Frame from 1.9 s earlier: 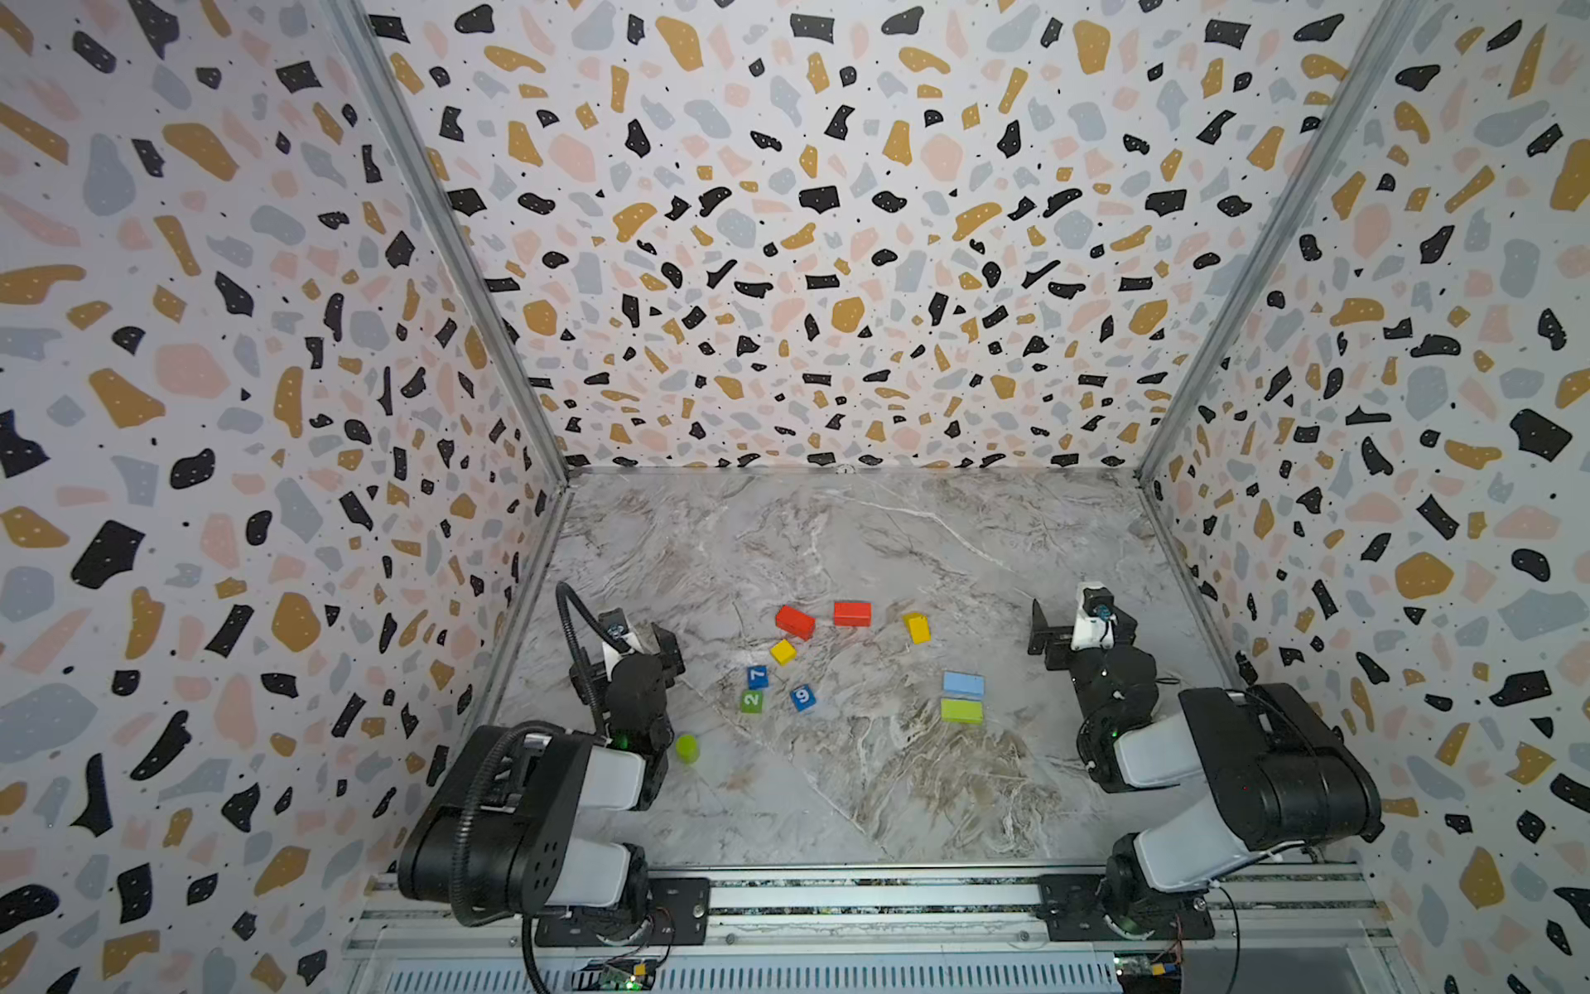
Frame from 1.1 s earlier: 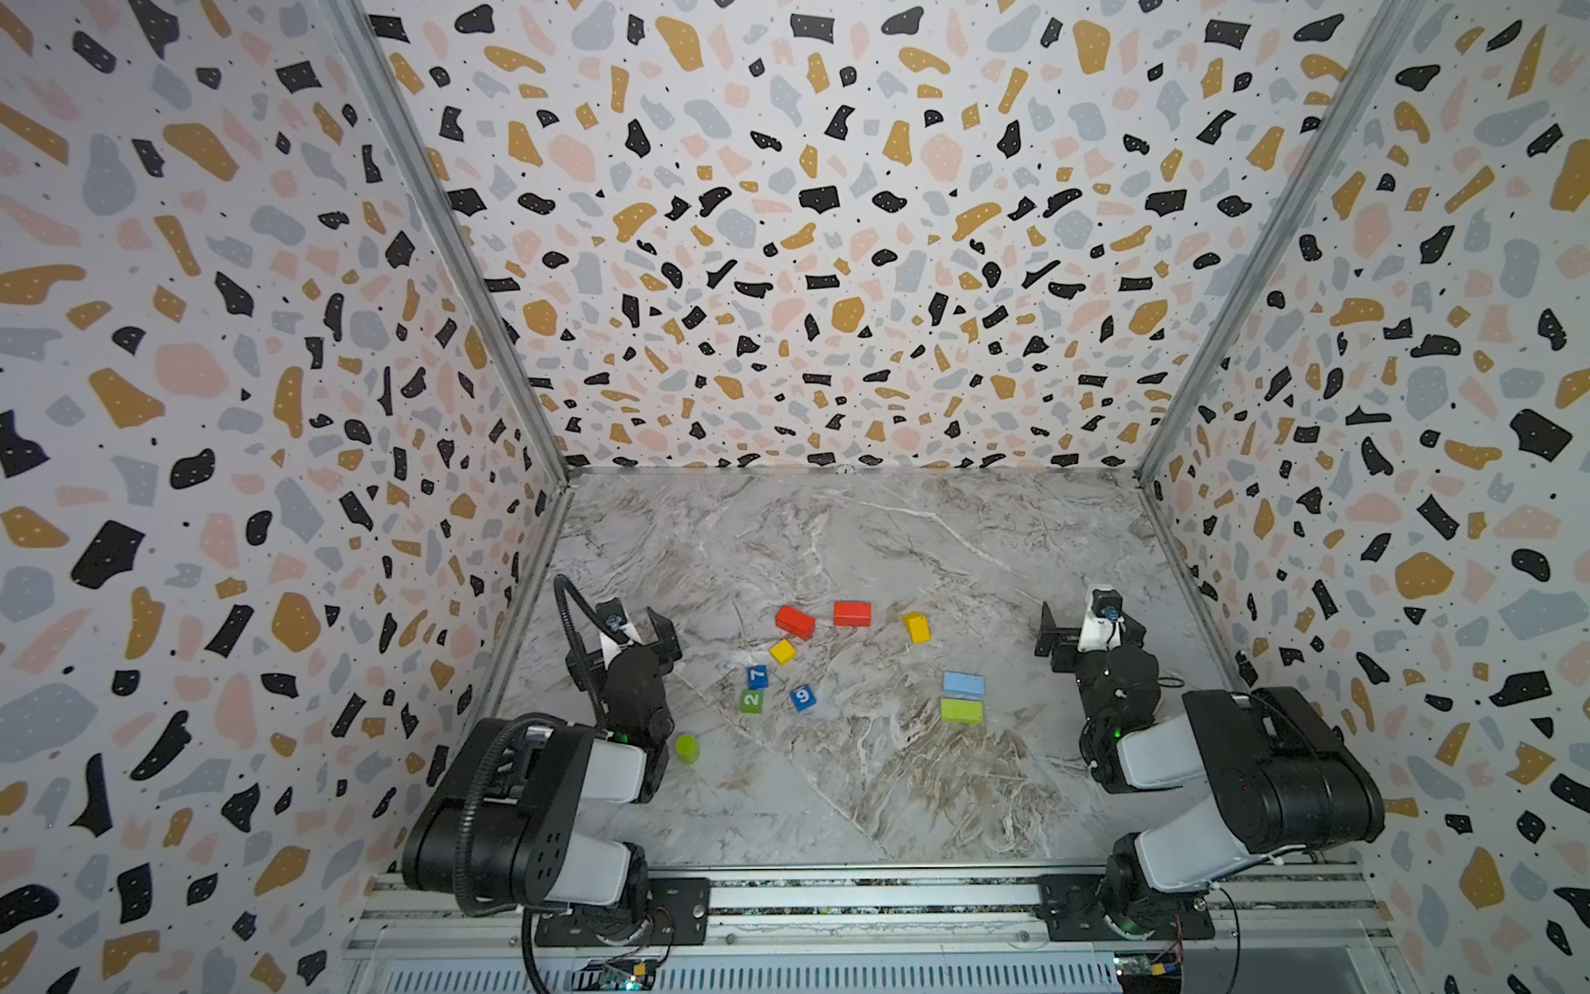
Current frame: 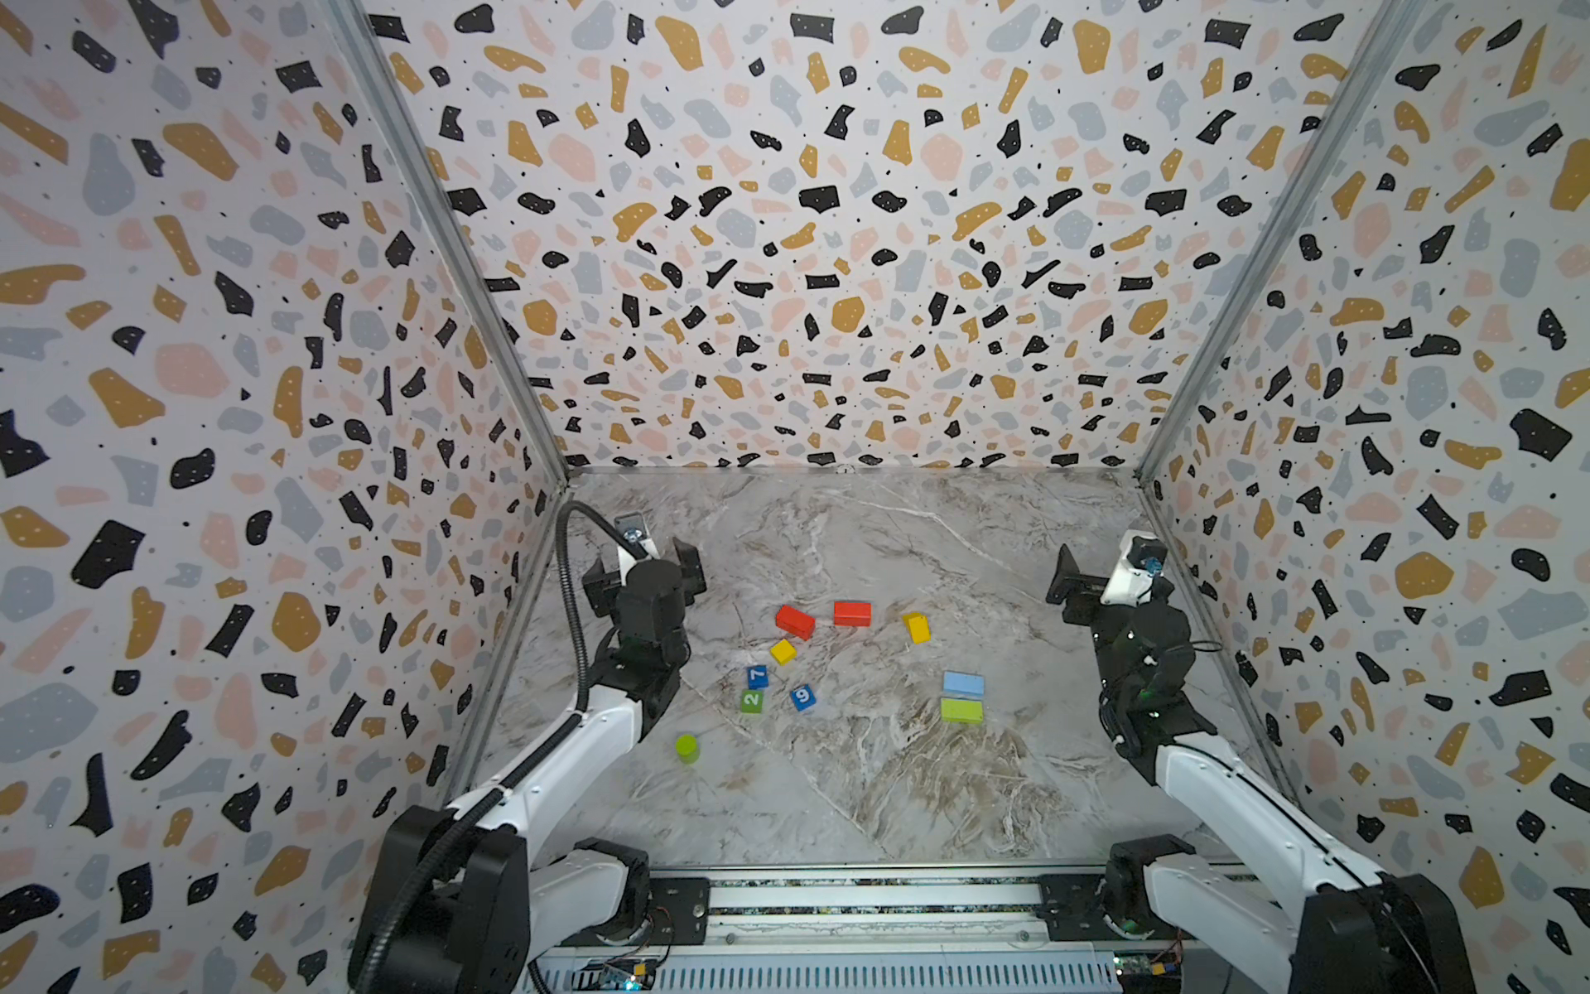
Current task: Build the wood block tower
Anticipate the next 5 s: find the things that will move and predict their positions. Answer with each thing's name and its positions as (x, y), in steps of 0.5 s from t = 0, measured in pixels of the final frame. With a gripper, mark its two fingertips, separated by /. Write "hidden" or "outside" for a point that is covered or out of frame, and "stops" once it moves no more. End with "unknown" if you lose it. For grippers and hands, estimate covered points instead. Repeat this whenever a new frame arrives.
red rectangular block: (852, 611) (852, 611) (852, 611) (852, 611) (852, 611) (852, 611) (851, 612) (858, 618) (876, 631) (899, 651) hidden
robot's left gripper: (602, 560)/(672, 542) (651, 557)/(725, 548) (656, 594)/(723, 569) (659, 647)/(721, 620) (661, 651)/(722, 625) (665, 652)/(726, 627) (663, 651)/(724, 626) (659, 659)/(721, 634) (657, 666)/(719, 642) (675, 657)/(739, 639) (702, 647)/(765, 638)
robot's right gripper: (1063, 548)/(1130, 559) (974, 558)/(1027, 550) (884, 594)/(915, 572) (868, 608)/(896, 580) (845, 614)/(871, 583) (845, 616)/(863, 593) (844, 614)/(855, 601) (845, 614)/(857, 603) (868, 630)/(885, 624) (893, 659)/(912, 657) (896, 667)/(915, 666)

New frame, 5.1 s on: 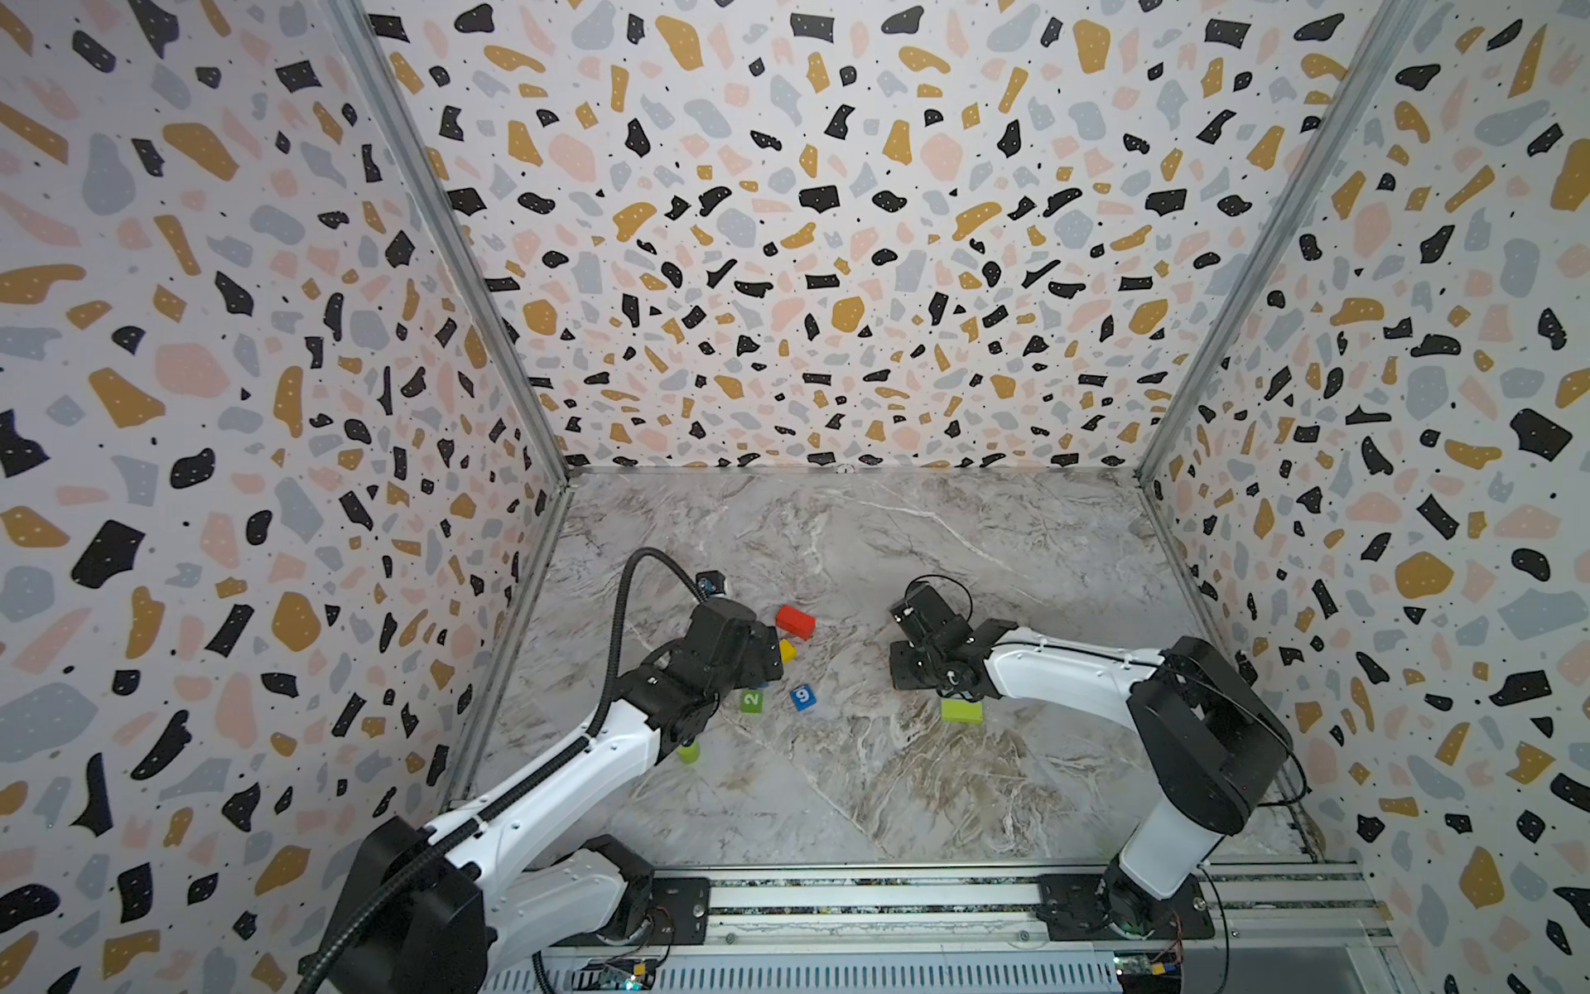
robot's left gripper: (709, 646)/(772, 638) (730, 625)/(791, 621) (755, 629)/(797, 626) (768, 630)/(813, 624) (784, 620)/(830, 612) (794, 613)/(833, 605) (790, 612)/(824, 608) stops
robot's right gripper: (895, 667)/(915, 666) (889, 655)/(921, 654) (922, 635)/(975, 638) (937, 635)/(984, 637) (940, 636)/(987, 635) (940, 642)/(985, 640) stops

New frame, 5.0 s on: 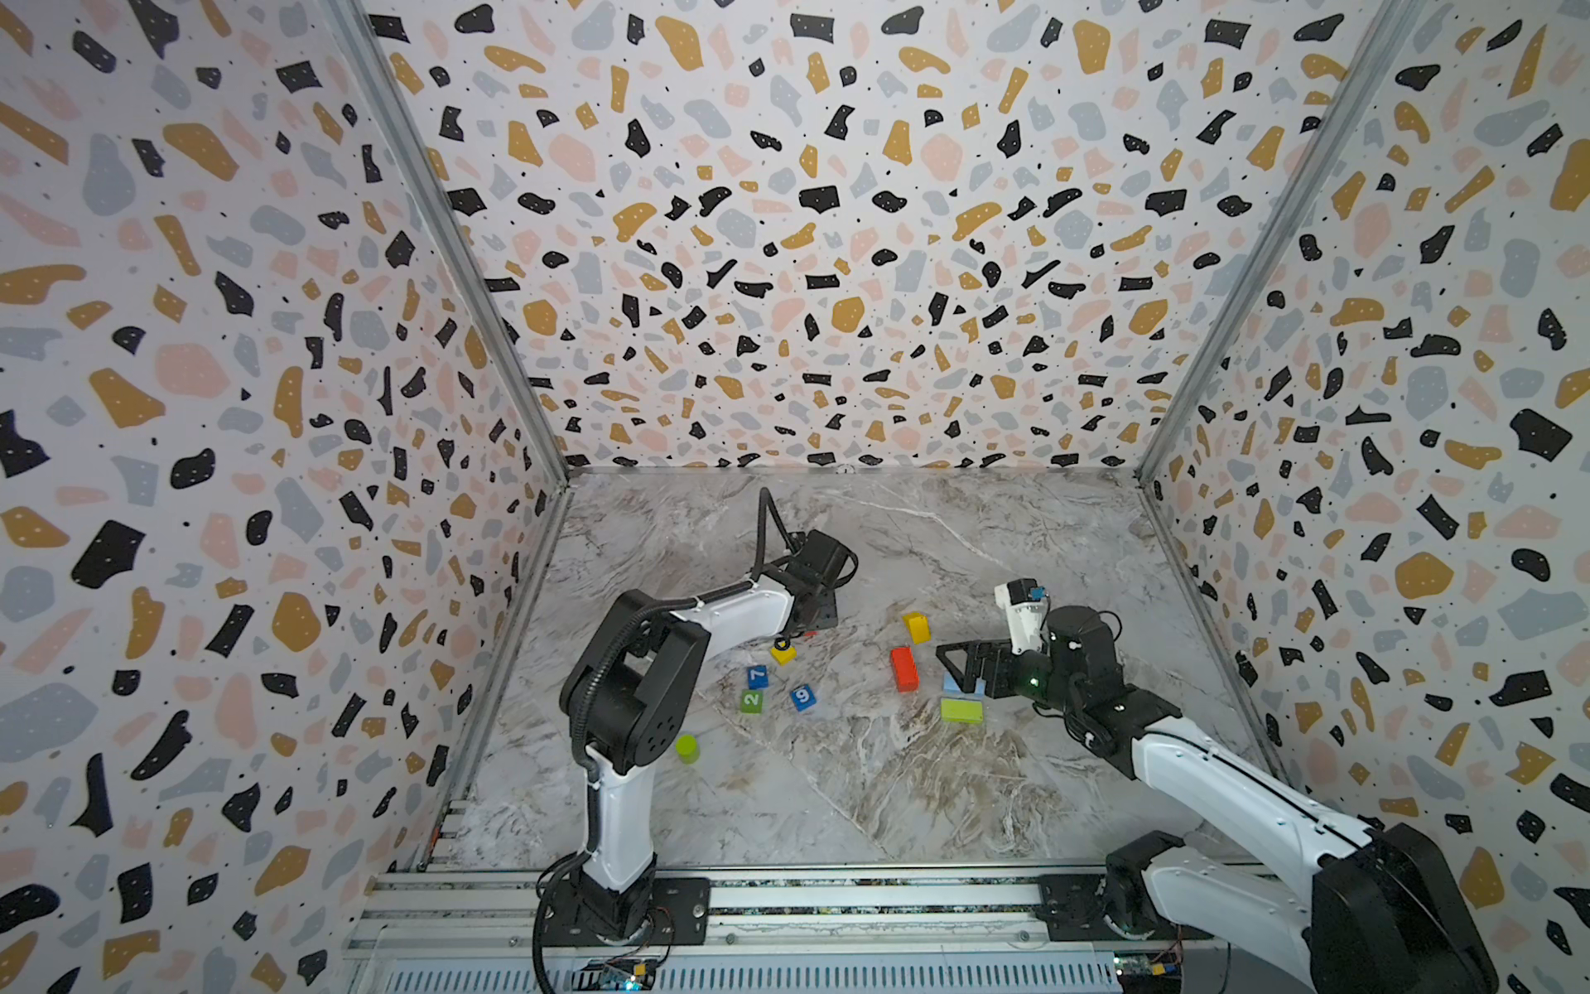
red rectangular block: hidden (807, 626) hidden hidden hidden (879, 681) stops
robot's left gripper: (799, 612)/(819, 610) (801, 613)/(818, 611) (809, 611)/(827, 610) (829, 640)/(849, 640) (859, 665)/(880, 663) (868, 672)/(888, 670) (864, 663)/(896, 660) (832, 660)/(867, 656) (803, 681)/(839, 679) (796, 676)/(832, 673) (795, 673)/(830, 669)
robot's right gripper: (939, 650)/(982, 648) (938, 651)/(981, 649) (941, 648)/(983, 648) (954, 647)/(995, 652) (959, 646)/(996, 653) (959, 644)/(994, 650) (960, 643)/(991, 650) (970, 654)/(978, 656) (941, 662)/(947, 663) (916, 676)/(923, 676) (907, 687)/(913, 687)

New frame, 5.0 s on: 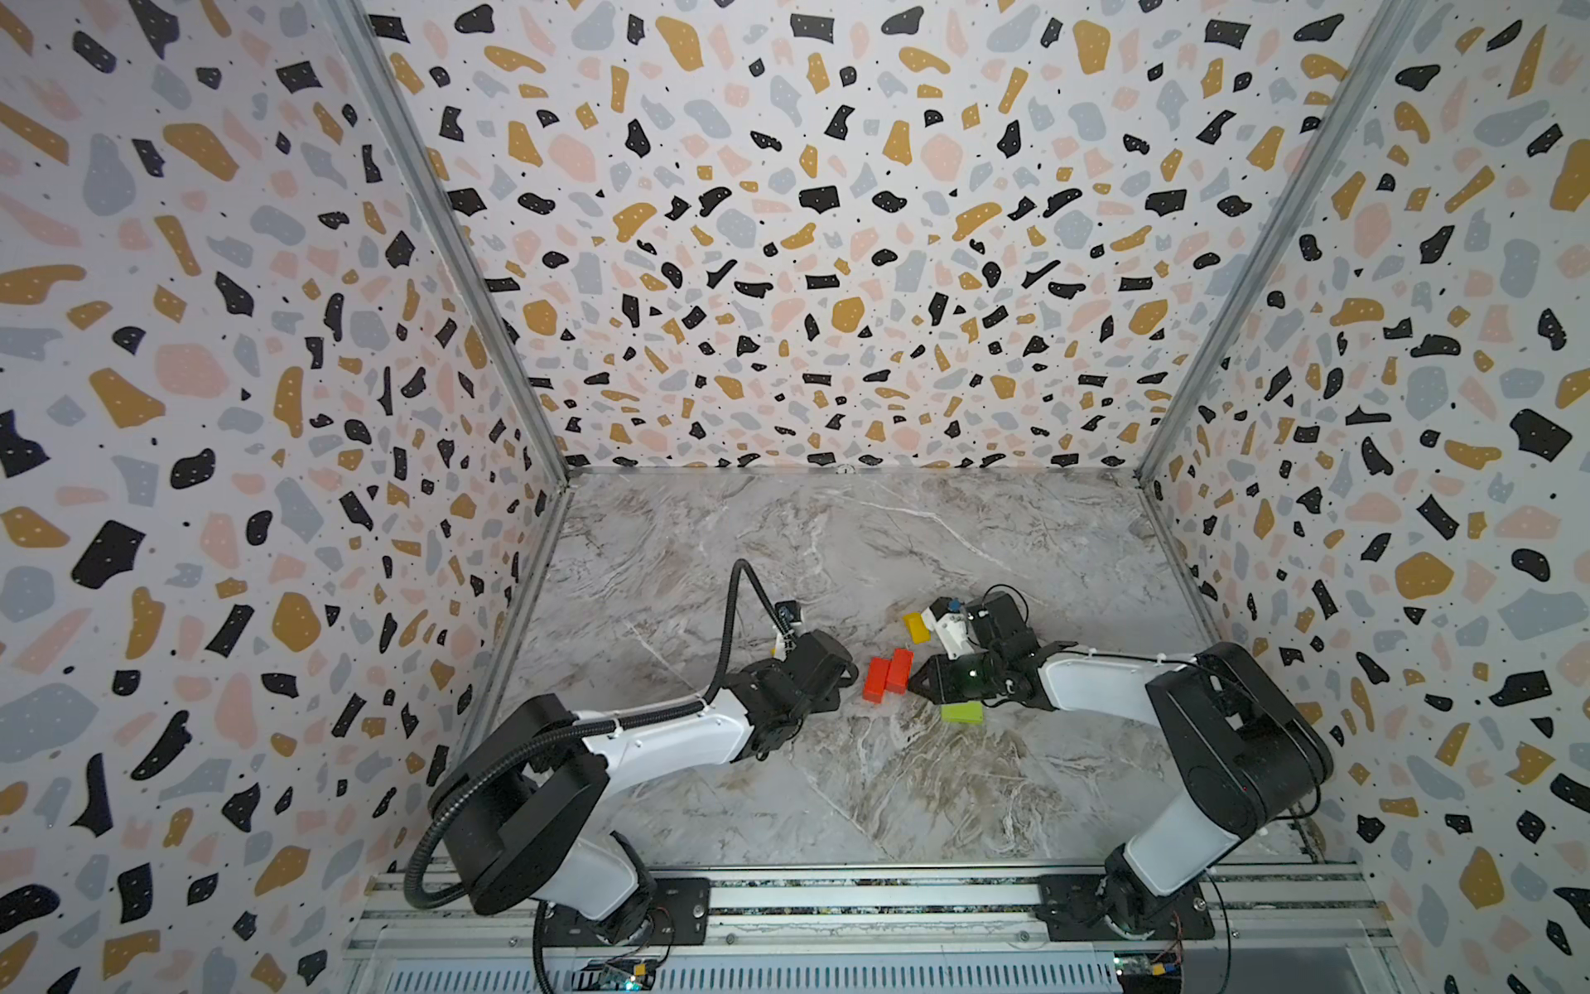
robot's right gripper: (907, 687)/(913, 687) (905, 666)/(912, 666) (904, 664)/(910, 664) (899, 616)/(901, 616) (892, 639)/(894, 639) (886, 645)/(888, 645) (889, 651)/(891, 651) (902, 630)/(904, 630) (911, 668)/(913, 668) stops

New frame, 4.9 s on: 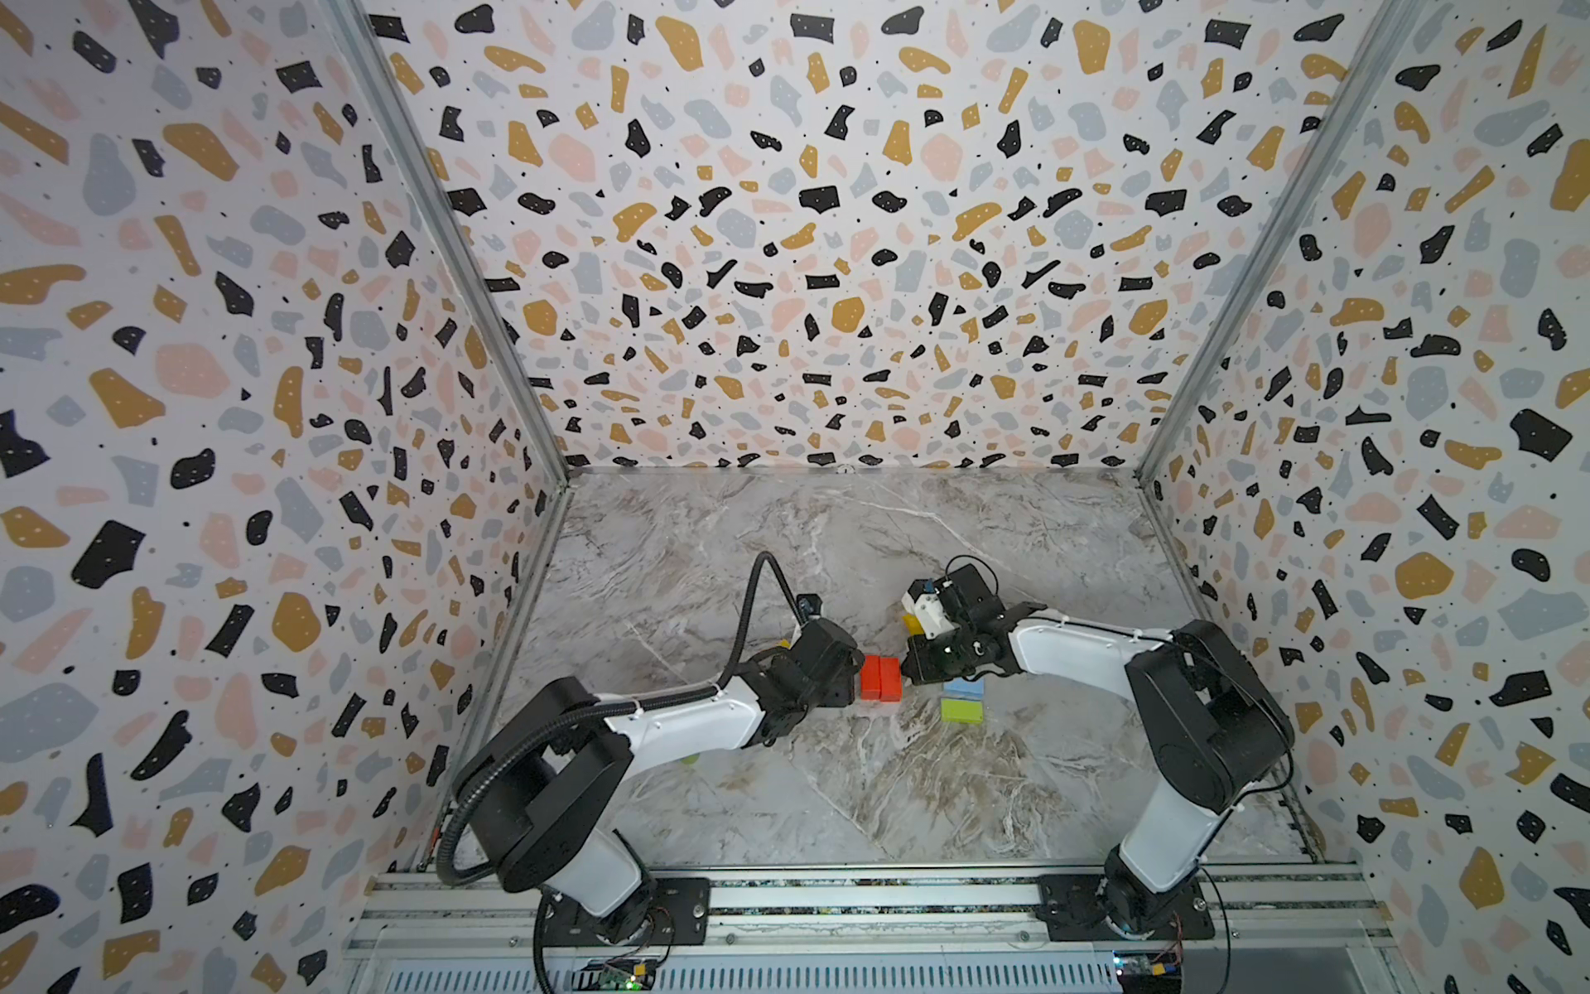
robot's left gripper: (807, 667)/(849, 668) (773, 663)/(837, 664) (751, 686)/(816, 687) (748, 691)/(811, 693) (750, 691)/(811, 694) (751, 690)/(811, 693) (751, 688)/(811, 691) (751, 687)/(811, 690) (742, 696)/(805, 699) stops
robot's right gripper: (901, 672)/(902, 672) (908, 655)/(940, 649) (939, 686)/(987, 679) (944, 691)/(995, 688) (942, 681)/(988, 683) (942, 678)/(980, 679) (939, 676)/(977, 676) (914, 640)/(953, 639) (886, 643)/(924, 642) (870, 655)/(908, 653) (861, 656)/(899, 655)

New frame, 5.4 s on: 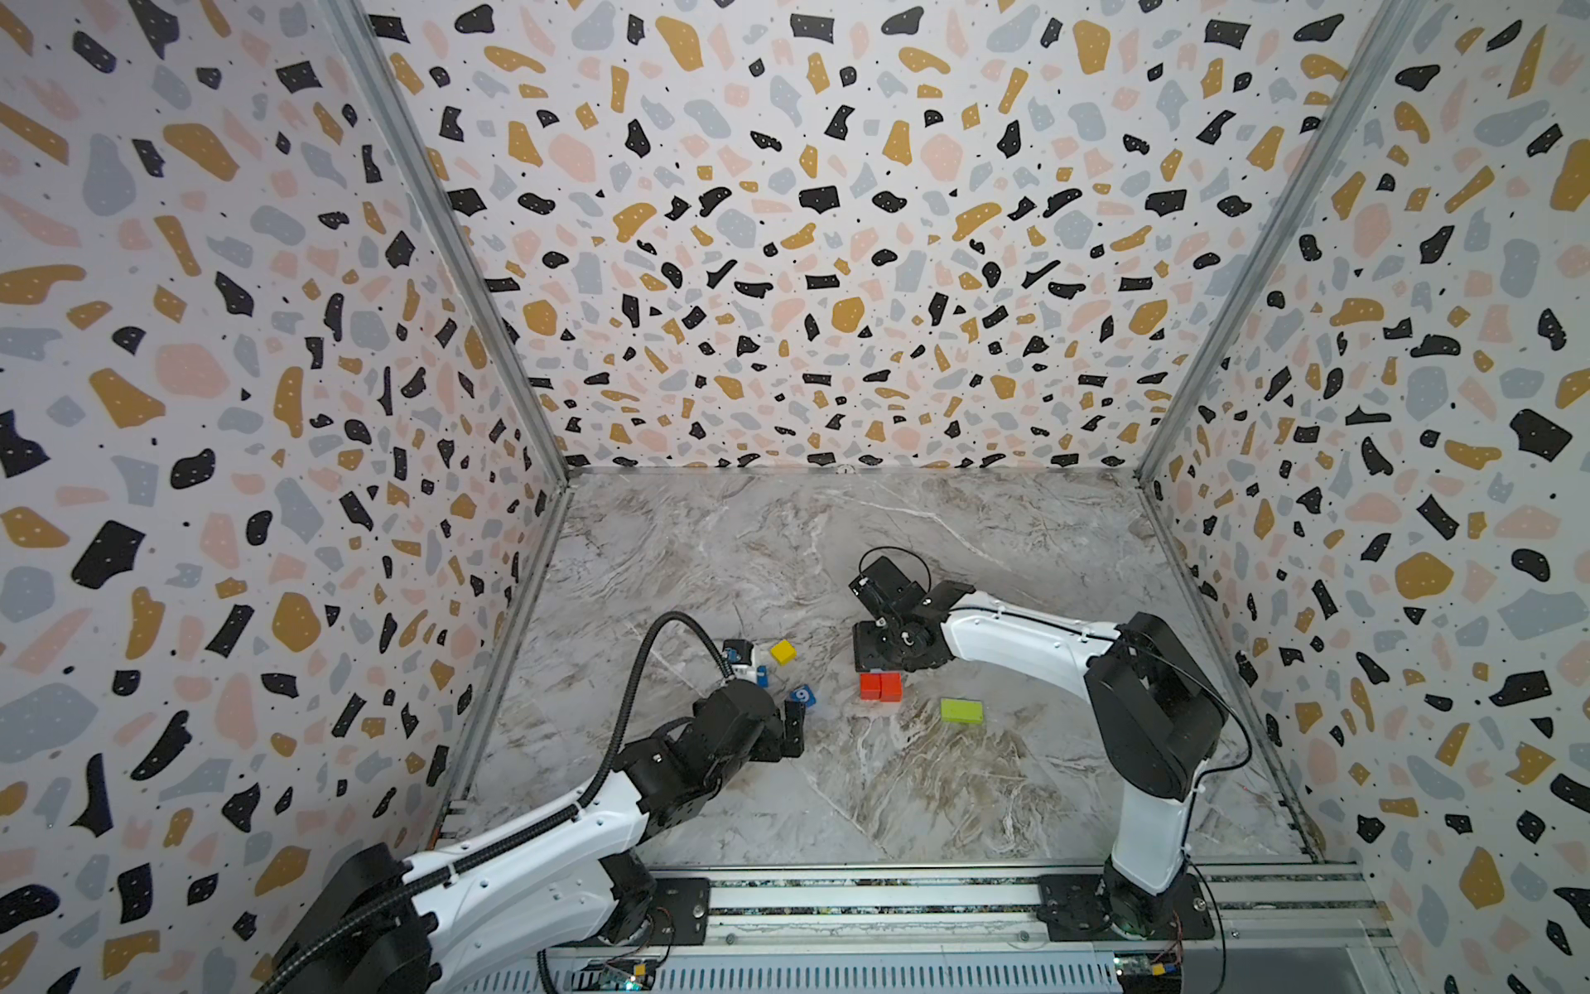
robot's left gripper: (739, 704)/(802, 706) (739, 704)/(802, 706) (737, 706)/(801, 709) (738, 703)/(801, 704) (737, 703)/(801, 705) (737, 703)/(801, 705) (737, 704)/(801, 705) (738, 698)/(802, 700) (759, 666)/(825, 670) (838, 655)/(906, 670) (920, 680)/(984, 696)
robot's right gripper: (857, 656)/(895, 655) (855, 654)/(894, 653) (853, 653)/(896, 650) (848, 646)/(897, 640) (847, 653)/(897, 646) (851, 654)/(901, 646) (855, 656)/(905, 649) (854, 654)/(906, 646) (910, 620)/(963, 620) (1016, 616)/(1065, 633) (1071, 638)/(1100, 674)

